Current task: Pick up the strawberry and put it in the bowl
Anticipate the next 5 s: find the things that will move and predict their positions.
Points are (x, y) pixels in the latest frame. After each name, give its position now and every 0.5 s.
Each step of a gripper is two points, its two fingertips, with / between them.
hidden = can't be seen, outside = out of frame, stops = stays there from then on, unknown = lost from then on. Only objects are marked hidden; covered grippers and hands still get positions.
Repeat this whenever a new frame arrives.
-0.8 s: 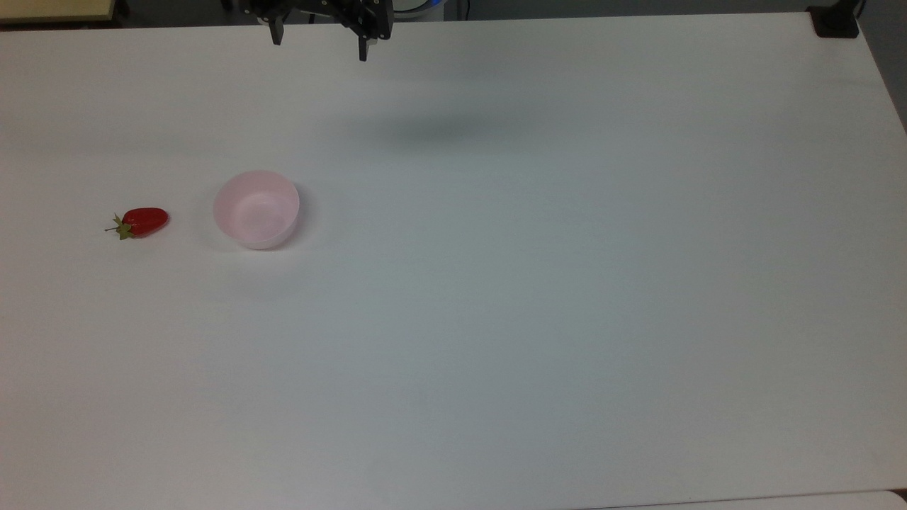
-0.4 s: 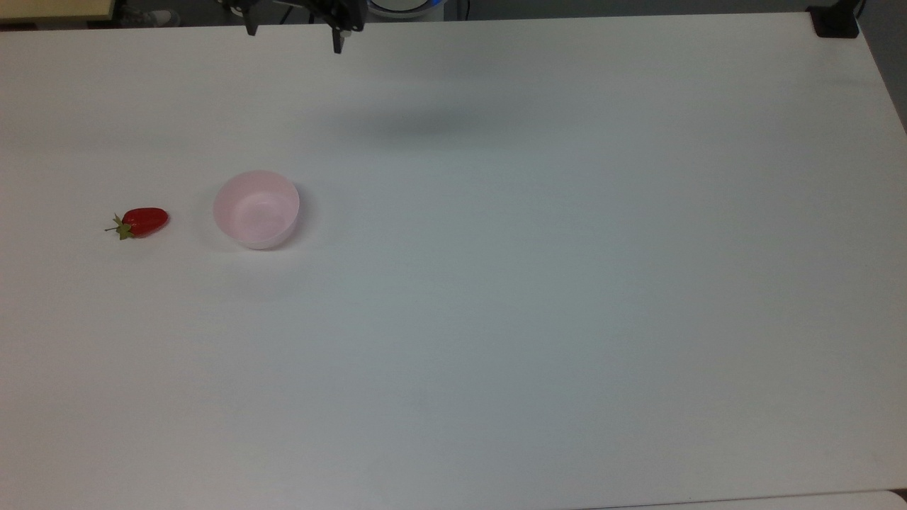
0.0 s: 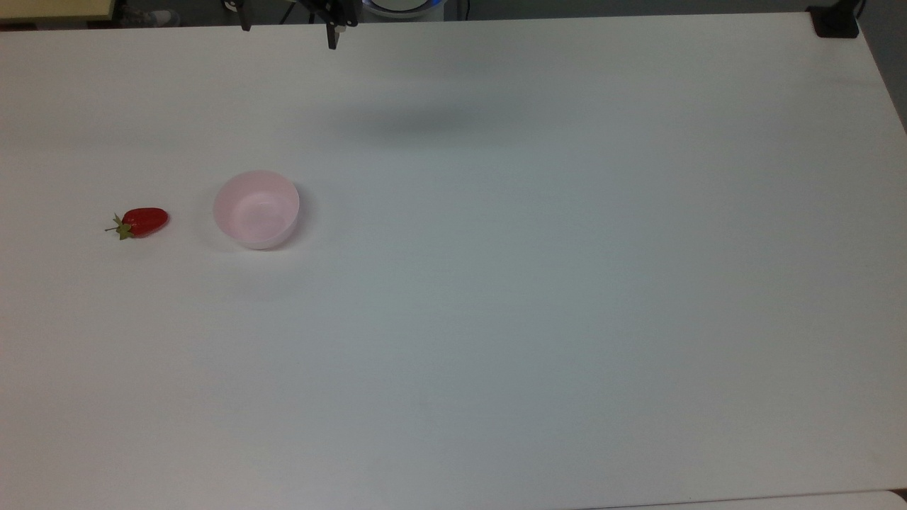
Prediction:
red strawberry: (142, 222) (142, 222) (142, 222) (142, 222) (142, 222) (142, 222) (142, 222) (137, 222) (133, 218) (188, 203) (246, 203)
gripper: (251, 28)/(328, 44) (211, 26)/(287, 44) (148, 39)/(219, 63) (114, 79)/(177, 107) (120, 125)/(178, 153) (123, 161)/(170, 191) (123, 195)/(150, 233) (135, 218)/(149, 242) (122, 221)/(139, 240) (179, 199)/(206, 212) (224, 196)/(262, 210)

